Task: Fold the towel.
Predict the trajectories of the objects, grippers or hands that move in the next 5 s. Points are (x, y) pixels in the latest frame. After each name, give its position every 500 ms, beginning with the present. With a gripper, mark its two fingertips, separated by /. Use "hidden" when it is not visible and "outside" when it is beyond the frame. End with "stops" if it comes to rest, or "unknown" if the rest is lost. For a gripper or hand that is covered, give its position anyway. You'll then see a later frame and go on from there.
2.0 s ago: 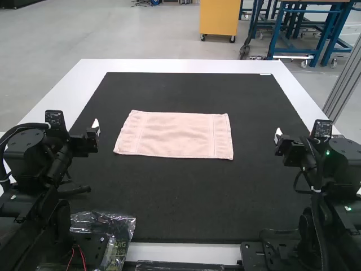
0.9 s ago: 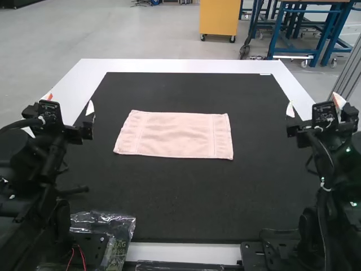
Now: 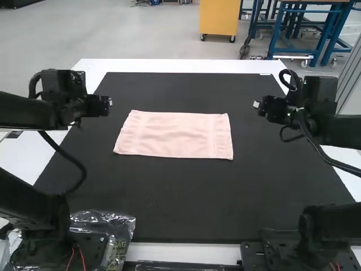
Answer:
pink towel: (175, 135) (175, 135) (175, 135) (175, 135) (175, 135) (175, 135) (175, 134) (174, 135) (174, 135) (173, 139) (173, 143)
robot's left gripper: (85, 103)/(110, 101) (96, 127)/(118, 126) (102, 121)/(122, 120) (108, 113)/(127, 114) (110, 117)/(129, 117) (115, 119)/(134, 120) (128, 120)/(128, 120) (125, 118)/(125, 118) (122, 115)/(122, 115) (118, 123)/(118, 123) (114, 134)/(114, 134)
robot's right gripper: (255, 102)/(278, 104) (243, 116)/(265, 116) (237, 118)/(257, 117) (223, 118)/(242, 115) (221, 122)/(239, 119) (220, 124)/(237, 120) (225, 123)/(225, 123) (225, 120)/(225, 120) (229, 117)/(229, 117) (231, 125)/(231, 125) (232, 138)/(232, 138)

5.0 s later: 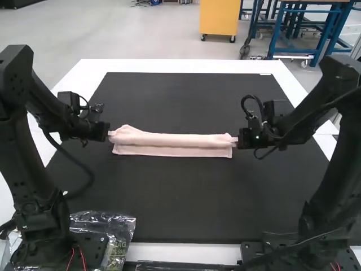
pink towel: (173, 143) (173, 146) (172, 146) (171, 146) (171, 146) (175, 144) (187, 140) (185, 140) (174, 141) (169, 141) (166, 141)
robot's left gripper: (114, 134)/(114, 134) (109, 144)/(116, 145) (89, 134)/(109, 133) (87, 131)/(107, 128) (88, 131)/(107, 128) (88, 131)/(107, 128) (90, 128)/(109, 126) stops
robot's right gripper: (232, 138)/(232, 138) (229, 147)/(239, 146) (226, 140)/(244, 138) (221, 144)/(239, 142) (222, 147)/(223, 147) (226, 144)/(226, 144) (243, 121)/(243, 121) (203, 130)/(203, 130) (170, 131)/(170, 131) (160, 130)/(160, 130) (139, 130)/(148, 127)

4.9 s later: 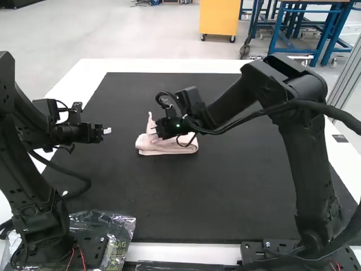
robot's left gripper: (90, 129)/(110, 128) (88, 124)/(108, 122) (87, 123)/(107, 121) (86, 120)/(106, 117) (86, 98)/(107, 94) (95, 40)/(119, 38) outside (2, 24)/(48, 25) (51, 103)/(86, 102) (58, 126)/(90, 120) (58, 126)/(89, 120)
robot's right gripper: (145, 130)/(151, 128) (141, 110)/(141, 110) (154, 130)/(154, 130) (156, 139)/(156, 139) (159, 114)/(159, 114) outside outside (335, 36)/outside (292, 105)/(327, 106) (286, 129)/(319, 129) (286, 130)/(319, 129)

